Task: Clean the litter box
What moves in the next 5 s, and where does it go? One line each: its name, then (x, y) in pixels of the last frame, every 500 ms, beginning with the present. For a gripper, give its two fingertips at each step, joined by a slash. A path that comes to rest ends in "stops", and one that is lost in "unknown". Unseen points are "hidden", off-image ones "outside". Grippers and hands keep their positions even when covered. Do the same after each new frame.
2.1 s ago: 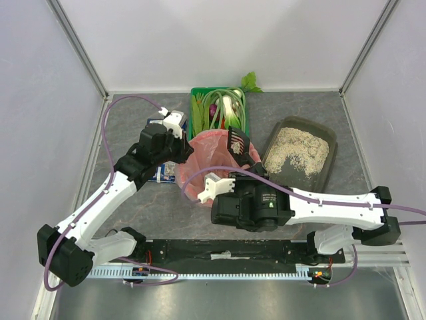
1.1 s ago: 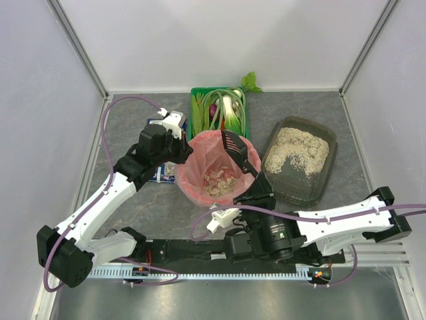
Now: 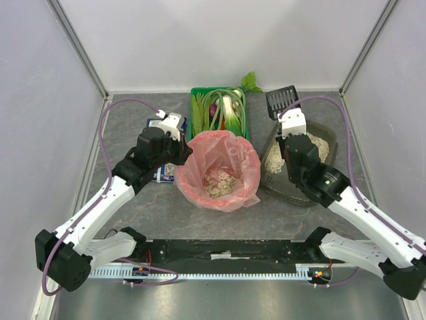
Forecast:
black slotted litter scoop: (284, 109) (300, 130) (292, 150) (290, 158) (287, 163) (286, 158) (285, 153) (286, 149) (291, 145) (292, 150) (297, 151)
robot's left gripper: (190, 149)/(191, 150) (190, 149)/(191, 150) (183, 146)/(197, 151) (178, 145)/(196, 150) (181, 146)/(193, 150) stops
robot's right gripper: (287, 135)/(293, 133) (303, 151)/(309, 151) (297, 168)/(303, 168) (296, 171)/(301, 171) (294, 174)/(299, 174) (289, 169)/(294, 169) (289, 166)/(293, 166) (287, 167)/(292, 167) (291, 165)/(296, 165) (294, 172)/(299, 173) (299, 174)/(304, 174)

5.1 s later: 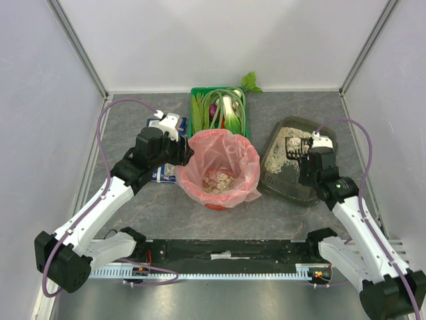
robot's left gripper: (182, 148)/(193, 151) (182, 148)/(193, 151) (183, 149)/(194, 152) (183, 149)/(194, 152) (184, 149)/(192, 151) (187, 150)/(190, 151) (188, 150)/(190, 151) (192, 147)/(194, 148) (194, 146)/(200, 147) (185, 142)/(202, 147) (184, 142)/(201, 147)

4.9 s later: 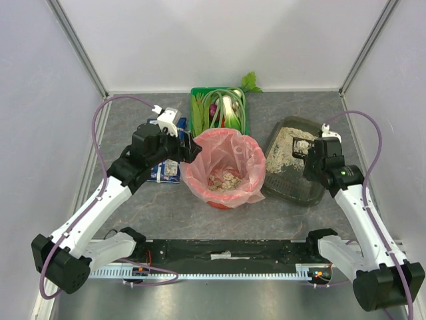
black slotted litter scoop: (304, 151) (301, 152) (299, 150) (298, 149) (301, 148) (304, 148) (288, 143) (258, 136) (240, 136) (235, 142) (230, 147)
robot's right gripper: (304, 171)/(309, 172) (304, 172)/(309, 173) (304, 172)/(309, 173) (302, 169)/(307, 170) (305, 172)/(310, 173) (304, 174)/(309, 175) (312, 152)/(317, 152) (287, 150)/(291, 148) (260, 158)/(264, 154) (260, 163)/(264, 158) (257, 167)/(260, 162)

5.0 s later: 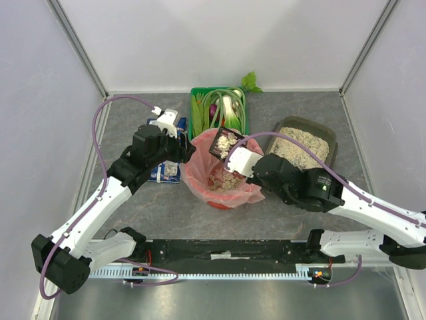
black slotted litter scoop: (230, 147) (232, 148) (237, 151) (237, 151) (234, 154) (238, 145) (268, 114) (288, 120) (302, 135) (303, 145) (304, 155)
robot's right gripper: (258, 167)/(261, 161) (259, 167)/(261, 161) (262, 169)/(263, 164) (264, 171)/(263, 166) (262, 173)/(261, 170) (264, 169)/(266, 164) (285, 145)/(291, 142) (306, 136)/(312, 134) (307, 156)/(313, 157) (303, 172)/(308, 173) (303, 171)/(308, 172)

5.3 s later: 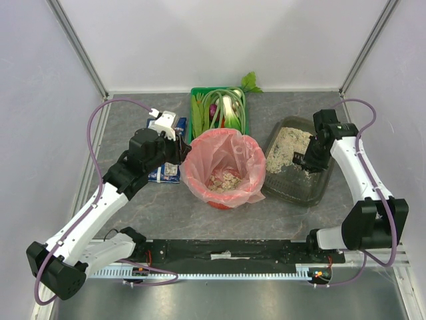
black slotted litter scoop: (304, 161) (307, 160) (309, 158) (309, 157) (307, 155) (306, 154) (305, 153) (302, 151) (302, 150) (297, 151) (301, 154)
robot's right gripper: (304, 169)/(309, 171) (306, 169)/(311, 172) (306, 167)/(310, 169) (305, 166)/(309, 168) (305, 167)/(309, 169) (304, 169)/(308, 170) (305, 171)/(310, 172) (301, 171)/(306, 172) (301, 174)/(306, 175) (294, 174)/(299, 175) (299, 176)/(303, 178)

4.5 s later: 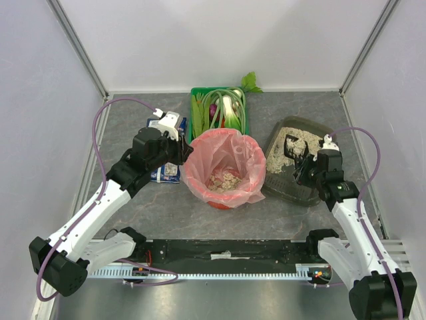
black slotted litter scoop: (297, 151) (302, 154) (302, 154) (299, 151) (298, 149) (301, 149) (303, 150) (300, 150) (298, 149) (302, 150) (297, 131)
robot's right gripper: (295, 173)/(299, 175) (299, 176)/(304, 178) (302, 176)/(307, 178) (296, 177)/(301, 178) (297, 173)/(302, 174) (301, 173)/(306, 173) (302, 170)/(307, 171) (300, 171)/(305, 171) (299, 169)/(304, 170) (302, 169)/(307, 170) (306, 158)/(312, 158)

